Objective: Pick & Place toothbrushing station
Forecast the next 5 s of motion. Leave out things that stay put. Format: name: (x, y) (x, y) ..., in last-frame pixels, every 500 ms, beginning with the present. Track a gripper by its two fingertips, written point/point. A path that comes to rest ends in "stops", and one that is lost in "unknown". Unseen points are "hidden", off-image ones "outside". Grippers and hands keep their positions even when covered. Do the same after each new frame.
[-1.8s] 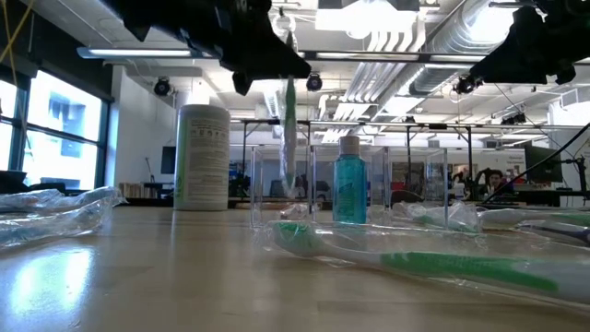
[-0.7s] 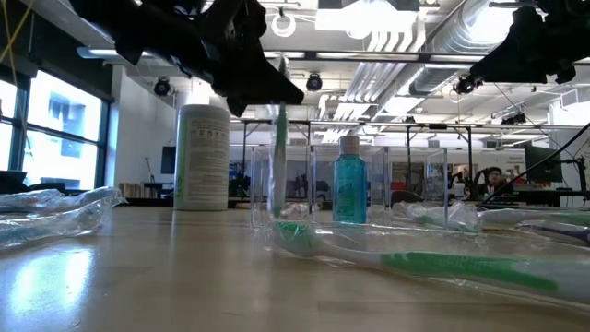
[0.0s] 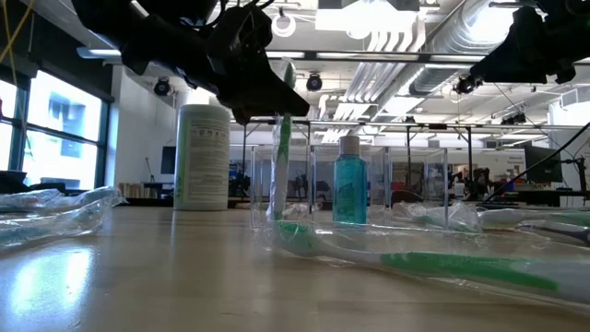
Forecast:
green and white wrapped toothbrush: (282, 144) (283, 141) (281, 140) (282, 143) (292, 147) (303, 154) stops
robot's left gripper: (305, 112)/(305, 110) (308, 106)/(308, 104) (307, 104)/(307, 101) (309, 103)/(308, 88) (330, 69)/(328, 54) (344, 35)/(349, 26) (328, 38)/(335, 41) (310, 98)/(318, 97) (314, 157)/(321, 160) (296, 173)/(301, 173) (290, 198)/(294, 199)

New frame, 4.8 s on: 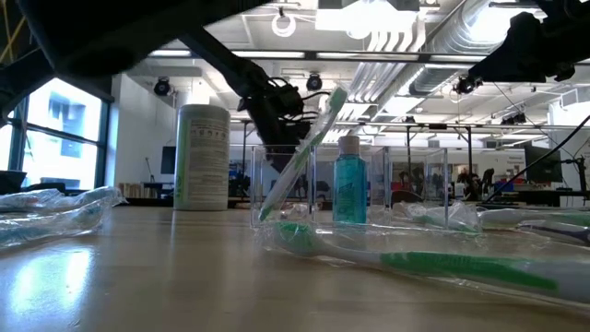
robot's left gripper: (294, 183)/(298, 184) (288, 210)/(291, 211) (279, 216)/(280, 216) (280, 215)/(280, 215) (286, 207)/(289, 208) (293, 205)/(292, 208) (295, 190)/(296, 195) (284, 191)/(288, 193) (283, 201)/(287, 204) (283, 205)/(286, 207) (285, 207)/(287, 209)
robot's right gripper: (468, 71)/(481, 76) (468, 71)/(481, 76) (468, 71)/(481, 76) (468, 71)/(481, 76) (468, 71)/(481, 76) (468, 72)/(481, 76) (468, 72)/(481, 76) (467, 73)/(480, 77) (463, 84)/(478, 85) (461, 90)/(477, 88) (461, 90)/(477, 89)

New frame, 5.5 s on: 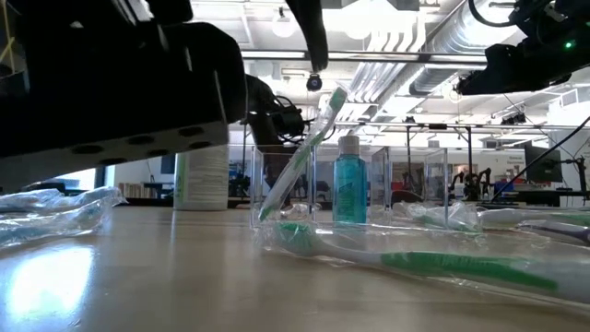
robot's left gripper: (284, 209)/(286, 209) (284, 210)/(286, 209) (283, 209)/(286, 209) (286, 210)/(290, 209) (279, 210)/(282, 213) (281, 205)/(281, 208) (294, 185)/(292, 192) (307, 179)/(307, 183) (306, 190)/(307, 193) (301, 201)/(302, 205) (294, 207)/(296, 209)

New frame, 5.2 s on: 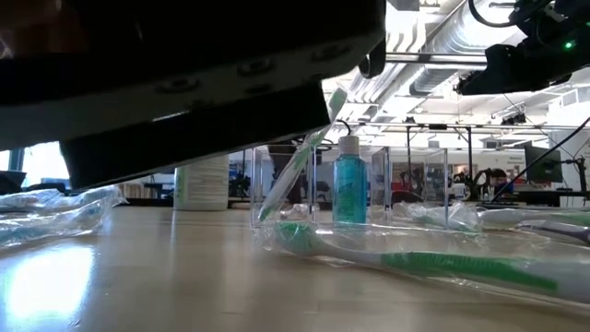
orange and white wrapped toothbrush: (280, 207) (286, 161) (291, 116) (303, 65) (336, 6) hidden hidden hidden hidden hidden hidden
robot's left gripper: (295, 208)/(295, 208) (288, 207)/(288, 207) (301, 155)/(301, 156) (337, 39)/(337, 39) outside outside outside outside outside outside outside
robot's right gripper: (461, 90)/(477, 88) (461, 90)/(477, 88) (460, 89)/(477, 88) (454, 88)/(471, 92) (452, 91)/(467, 90) (434, 80)/(438, 83) outside outside outside outside outside

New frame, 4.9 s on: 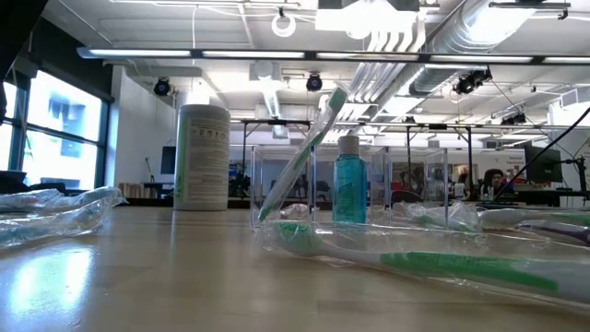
orange and white wrapped toothbrush: hidden (431, 5) (475, 8) (505, 33) (505, 33) (445, 27) (419, 54) (404, 91) (388, 129) (383, 135) (384, 143)
robot's left gripper: outside outside outside (322, 7)/outside (313, 21)/(317, 7) (283, 26)/(284, 10) (289, 20)/(287, 1) (291, 23)/(289, 4) stops
robot's right gripper: outside outside outside (491, 21)/(491, 22) (494, 15)/(493, 17) outside (400, 39)/(399, 41) (386, 65)/(385, 67) (370, 107)/(369, 109) (367, 114)/(366, 117) (367, 120)/(365, 125)

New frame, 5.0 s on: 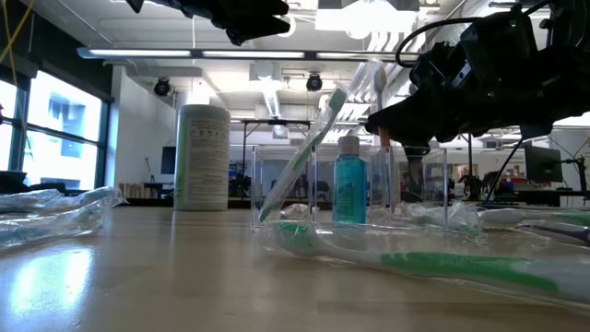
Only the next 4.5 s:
orange and white wrapped toothbrush: (384, 143) (383, 153) (387, 149) (430, 141) (434, 139) (439, 138) stops
robot's left gripper: (290, 27)/(288, 9) (288, 31)/(286, 14) (285, 39)/(282, 22) (285, 40)/(282, 22) (283, 45)/(279, 28) (281, 48)/(278, 30) (281, 48)/(277, 31) stops
robot's right gripper: (367, 120)/(365, 125) (365, 106)/(359, 121) (388, 71)/(377, 88) (464, 63)/(441, 86) (576, 27)/(543, 65) outside outside outside outside outside

